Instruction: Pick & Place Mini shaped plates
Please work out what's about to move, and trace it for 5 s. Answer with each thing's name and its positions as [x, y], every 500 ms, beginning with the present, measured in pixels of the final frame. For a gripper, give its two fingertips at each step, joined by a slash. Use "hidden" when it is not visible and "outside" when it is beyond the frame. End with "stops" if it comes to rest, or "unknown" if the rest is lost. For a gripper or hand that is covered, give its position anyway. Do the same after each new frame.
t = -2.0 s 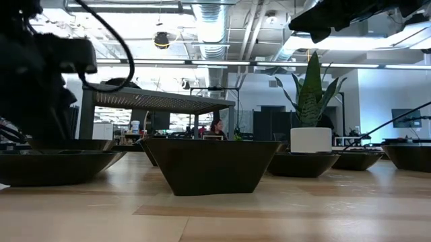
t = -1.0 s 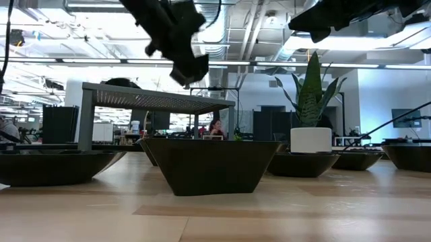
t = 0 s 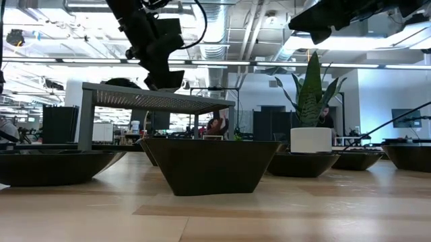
black square bowl: [165, 82] [161, 86] [159, 88] stops
black square bowl: [170, 153] [170, 153] [170, 153] [170, 153] [171, 153] [188, 127] [201, 97] [181, 77] [165, 68] [159, 75] [157, 85]
robot's left gripper: [170, 84]/[170, 84] [163, 93]/[163, 93] [168, 69]/[171, 69] [187, 37]/[185, 32] [183, 142]/[181, 145] [177, 149]/[176, 150] [221, 55]/[221, 55] [186, 31]/[186, 31] [169, 60]/[169, 60] [165, 65]/[166, 65] [162, 69]/[164, 69]

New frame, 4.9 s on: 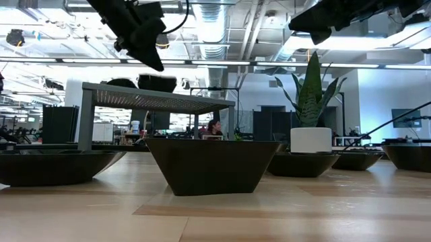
black square bowl: [255, 155] [255, 155] [255, 155] [255, 155] [252, 136] [225, 111] [183, 91] [151, 74] [155, 77] [152, 85] [152, 87]
robot's left gripper: [161, 70]/[163, 70] [204, 23]/[207, 16] [251, 96]/[252, 96] [246, 143]/[246, 145] [241, 149]/[241, 150] outside [163, 34]/[163, 34] [159, 64]/[159, 64] [159, 74]/[159, 74] [176, 53]/[179, 51] [212, 6]/outside

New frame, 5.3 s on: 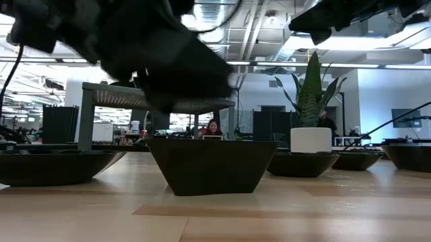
black square bowl: [212, 166] [213, 159] [218, 156] [226, 155] [233, 156] [237, 160] [239, 160] [246, 158] stops
black round plate: [301, 165] [301, 165] [301, 164] [302, 164] [305, 163] [317, 163] stops
black round plate: [51, 168] [51, 168] [51, 168] [51, 168] [51, 168] [51, 168] [51, 168] [51, 168] [51, 168] [52, 167] [65, 165]
robot's left gripper: [233, 89]/[230, 71] [222, 129]/[213, 108] [202, 151]/[193, 141] [232, 110]/[223, 101] [235, 107]/[226, 110] [207, 117]/[192, 124] [211, 138]/[201, 148] [213, 135]/[211, 137] [221, 134]/[211, 143] [218, 139]/[202, 153] [221, 144]/[205, 157]

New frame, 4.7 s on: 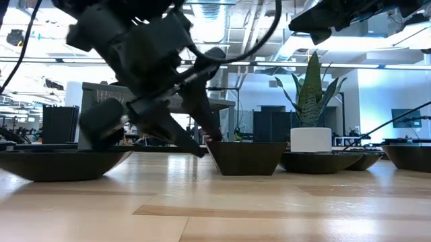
black square bowl: [246, 158] [247, 158] [261, 104] [217, 93] [173, 81] [153, 80] [152, 84] stops
robot's left gripper: [220, 141]/[204, 156] [218, 147]/[209, 154] [246, 98]/[246, 98] [219, 29]/[219, 29] [167, 61]/[167, 61] [160, 72]/[161, 73] [163, 68]/[165, 68] [189, 9]/[191, 4] [187, 1]/outside [187, 4]/outside [181, 25]/[182, 21]
robot's right gripper: [290, 24]/[289, 27] [290, 24]/[289, 27] [290, 24]/[289, 27] [290, 24]/[289, 27] [291, 24]/[289, 27] [291, 25]/[289, 27] [291, 24]/[289, 27] [294, 32]/[293, 35] [319, 21]/[310, 30] outside outside

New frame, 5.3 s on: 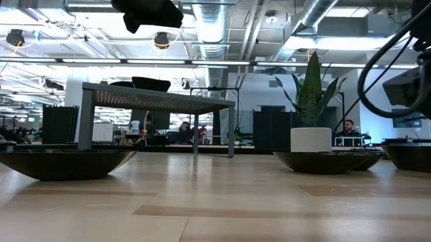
black square bowl: [415, 158] [404, 132] [322, 85] [273, 60] [257, 58] [239, 59] [204, 59] [169, 60] [156, 72] [150, 83] [149, 86]
robot's left gripper: [182, 24]/[182, 18] [190, 19]/[190, 13] [241, 16]/[239, 11] [249, 49]/[243, 40] [245, 40]/[242, 37] [235, 50]/[234, 49] [242, 8]/[241, 8] [174, 43]/[174, 43] [160, 67]/[160, 67] [156, 76]/[156, 76] [188, 31]/[189, 27]
robot's right gripper: outside outside [341, 49]/[341, 49] [303, 57]/[302, 57] [278, 59]/[276, 59] [282, 51]/[267, 53] outside [344, 12]/[331, 15] [328, 25]/[319, 27] [324, 19]/[315, 22] [324, 18]/[315, 23]

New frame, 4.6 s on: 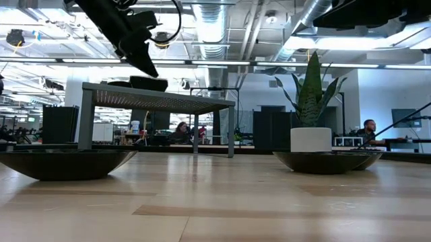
black round plate: [322, 163] [322, 163] [322, 163] [321, 163] [316, 148] [288, 113] [231, 84] [203, 88] [194, 94] stops
robot's left gripper: [156, 76]/[157, 76] [194, 15]/[194, 10] [206, 39]/[205, 33] [211, 32]/[210, 27] [213, 30]/[212, 24] [211, 14]/[209, 6] outside outside outside outside outside
robot's right gripper: [324, 19]/[315, 21] [324, 24]/[315, 28] [314, 49]/[303, 58] [348, 149]/[337, 147] [332, 171]/[330, 169] [289, 68]/[289, 68] [218, 51]/[218, 51] [210, 93]/[210, 92] [198, 98]/[197, 94] [225, 68]/[221, 63] [338, 41]/[329, 46]

